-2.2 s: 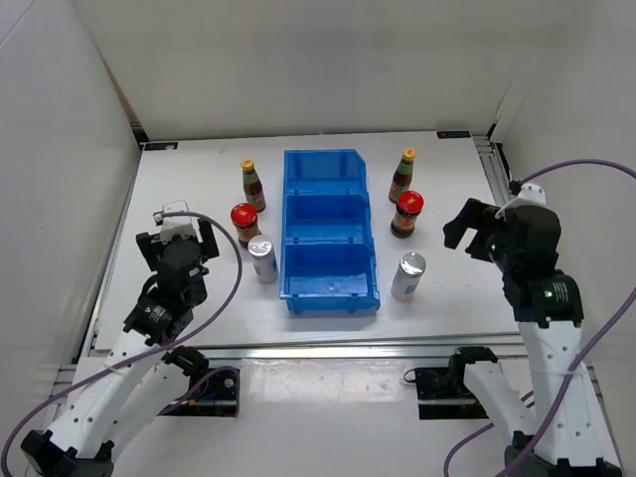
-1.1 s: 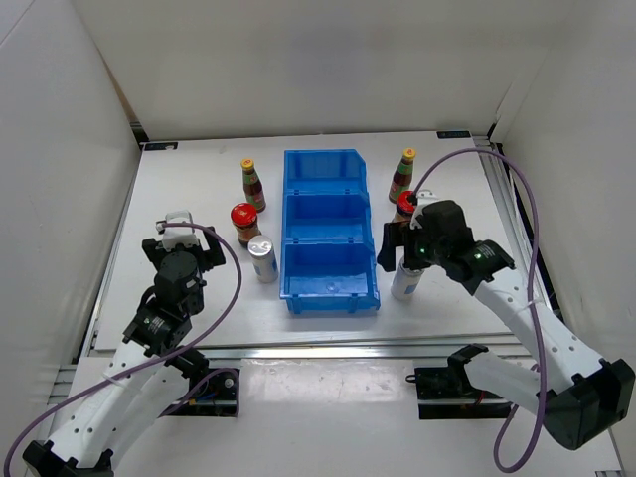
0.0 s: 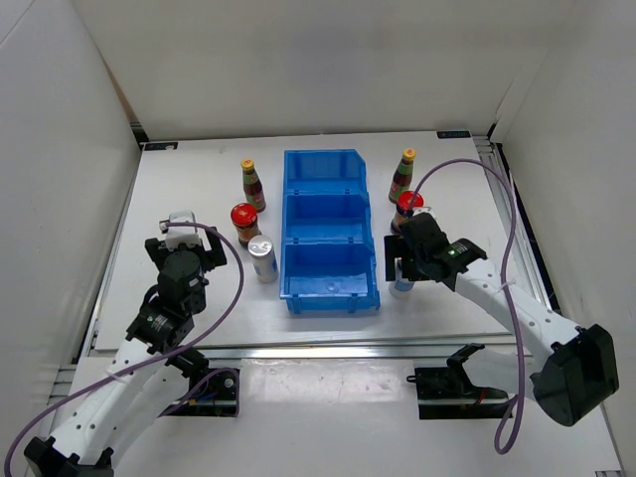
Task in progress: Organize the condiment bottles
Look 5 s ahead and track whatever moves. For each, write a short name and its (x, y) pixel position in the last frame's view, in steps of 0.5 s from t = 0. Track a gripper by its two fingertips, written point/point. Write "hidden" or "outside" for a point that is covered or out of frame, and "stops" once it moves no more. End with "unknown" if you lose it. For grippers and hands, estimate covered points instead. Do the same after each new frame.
silver-capped white shaker: (405, 273) (405, 273) (405, 273) (405, 273) (405, 273) (405, 273) (403, 273) (403, 273) (401, 268) (379, 240) (355, 258)
robot's right gripper: (390, 272)/(425, 271) (392, 264)/(428, 263) (395, 260)/(432, 260) (414, 226)/(424, 227) (408, 191)/(420, 192) (391, 253)/(427, 251) (390, 263)/(426, 261) (384, 267)/(419, 264) (392, 271)/(415, 269) (367, 231)/(391, 225) (343, 257)/(365, 248)

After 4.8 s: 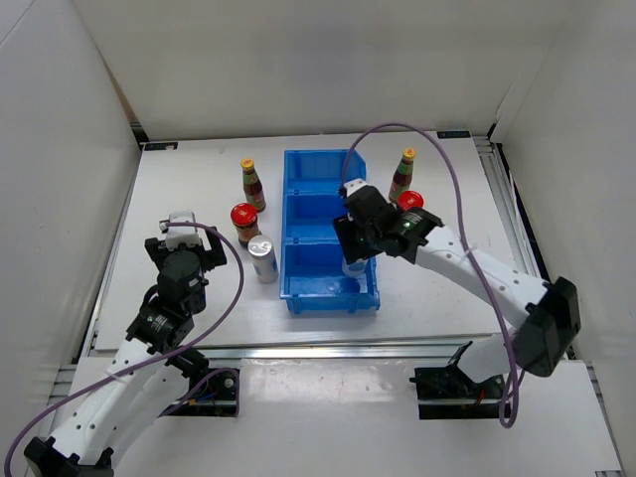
silver-capped white shaker: (262, 258) (262, 258) (262, 258) (262, 258) (262, 258) (262, 258) (262, 258) (261, 257) (251, 243) (294, 228) (303, 260)
robot's left gripper: (173, 242)/(211, 235) (173, 242)/(211, 235) (173, 242)/(211, 235) (181, 241)/(219, 238) (207, 224)/(244, 226) (241, 231)/(274, 238) (249, 238)/(280, 245) (251, 244)/(273, 248) (239, 233)/(263, 237) (274, 197)/(300, 204) (290, 242)/(312, 251)
robot's right gripper: (345, 252)/(367, 243) (344, 261)/(365, 251) (338, 266)/(369, 252) (358, 237)/(395, 228) (399, 237)/(440, 242) (402, 244)/(442, 249) (401, 246)/(440, 251) (401, 250)/(440, 254) (401, 250)/(440, 254) (401, 250)/(440, 256) (408, 252)/(446, 261)

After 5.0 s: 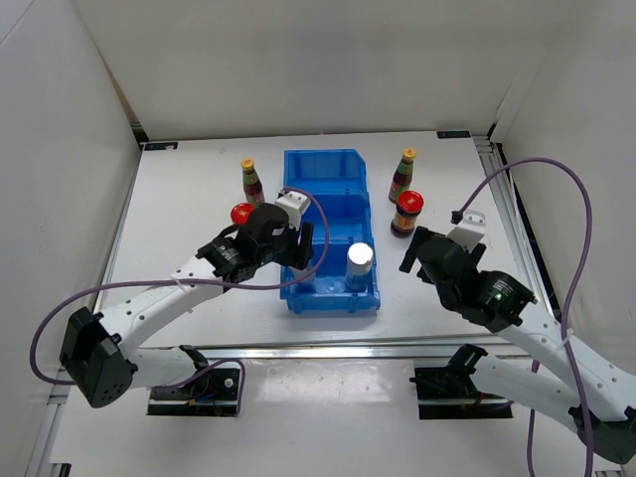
red-lidded sauce jar: (406, 214) (406, 214) (406, 214) (406, 214) (406, 214) (406, 214) (406, 214) (406, 214) (407, 214) (407, 216) (387, 209)
robot's left gripper: (290, 244)/(312, 252) (296, 250)/(317, 258) (297, 252)/(318, 260) (295, 249)/(323, 259) (294, 248)/(324, 259) (284, 224)/(317, 234) (214, 209)/(254, 213) (187, 237)/(226, 237) (190, 235)/(229, 235) stops
robot's right gripper: (409, 252)/(446, 262) (423, 254)/(457, 267) (421, 264)/(457, 278) (429, 274)/(436, 277) (421, 274)/(425, 276) (415, 270)/(428, 275) (402, 218)/(436, 223) (394, 207)/(427, 209) (394, 210)/(421, 211) (397, 211)/(421, 211) (372, 184)/(398, 180)

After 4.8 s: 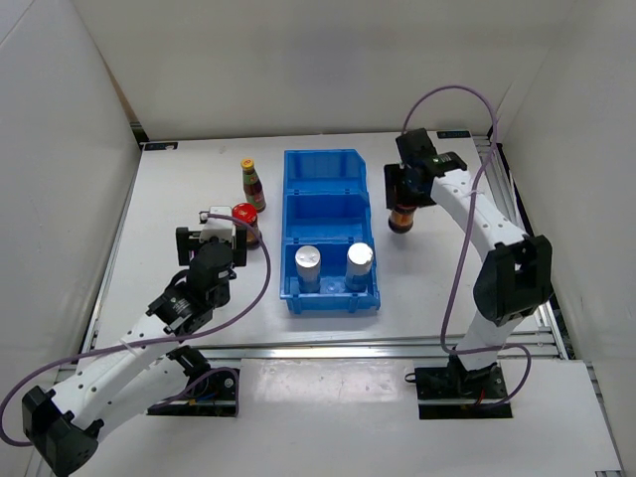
red-lidded sauce jar: (403, 210) (368, 208) (351, 210) stops
red-lidded sauce jar: (247, 226) (248, 226) (248, 226) (248, 226) (248, 226) (248, 226) (248, 226) (248, 226) (246, 227) (259, 192) (291, 180)
robot's left gripper: (193, 237)/(231, 237) (196, 237)/(233, 237) (196, 236)/(234, 236) (198, 236)/(236, 236) (208, 236)/(245, 239) (222, 210)/(257, 212) (228, 213)/(260, 214) (231, 216)/(259, 216) (231, 217)/(256, 217) (232, 173)/(260, 170) (283, 167)/(310, 168)
robot's right gripper: (392, 207)/(418, 205) (353, 194)/(378, 188) (342, 218)/(365, 211) (336, 215)/(366, 206) (369, 165)/(406, 167) (444, 200)/(446, 200) (422, 187)/(456, 203) (418, 183)/(451, 198) stops

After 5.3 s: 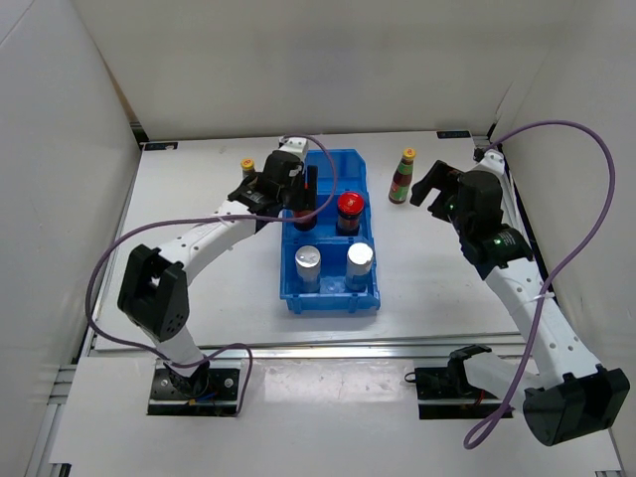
yellow-capped sauce bottle: (401, 177) (401, 177) (401, 177) (401, 177) (401, 177) (401, 177) (401, 177) (401, 177) (401, 177) (399, 167) (365, 140)
robot's left gripper: (288, 193)/(314, 196) (291, 199)/(316, 203) (289, 200)/(319, 204) (272, 179)/(305, 182) (196, 212)/(198, 212) (174, 226)/(211, 220) (166, 233)/(202, 222) stops
robot's right gripper: (416, 186)/(449, 199) (416, 186)/(448, 200) (415, 187)/(448, 200) (418, 189)/(451, 203) (429, 196)/(429, 196) (412, 183)/(444, 194) (397, 167)/(430, 165) (387, 166)/(418, 162) (398, 157)/(410, 156) (393, 148)/(406, 146) (344, 110)/(357, 106)

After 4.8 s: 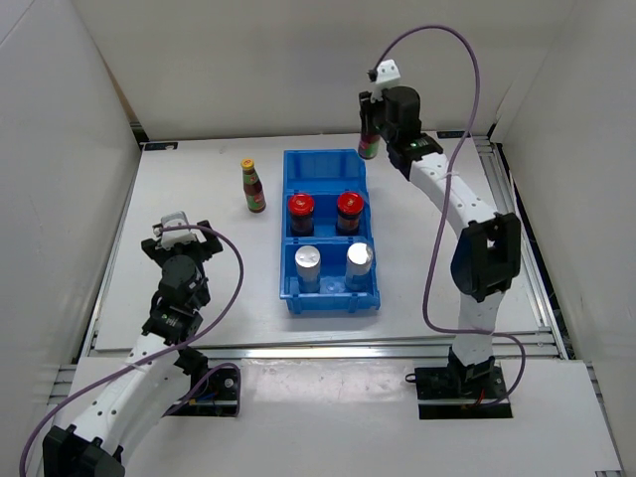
yellow-capped sauce bottle: (372, 132) (352, 154) (346, 165) stops
yellow-capped sauce bottle: (252, 186) (252, 186) (252, 186) (252, 186) (252, 186) (252, 186) (252, 186) (252, 183) (266, 155) (284, 139) (301, 161)
robot's left gripper: (166, 233)/(203, 222) (165, 232)/(201, 221) (166, 233)/(202, 222) (168, 233)/(204, 221) (193, 223)/(193, 223) (219, 186)/(251, 180) (233, 175)/(263, 172) (240, 170)/(256, 168) (237, 159)/(253, 158) (272, 114)/(290, 115) (294, 147)/(310, 149)
robot's right gripper: (361, 112)/(374, 108) (335, 138)/(347, 134) (337, 156)/(348, 153) (333, 148)/(363, 142) (447, 138)/(450, 140) (418, 173)/(451, 190) (433, 181)/(463, 198) (432, 182)/(459, 199) (429, 182)/(456, 199) stops

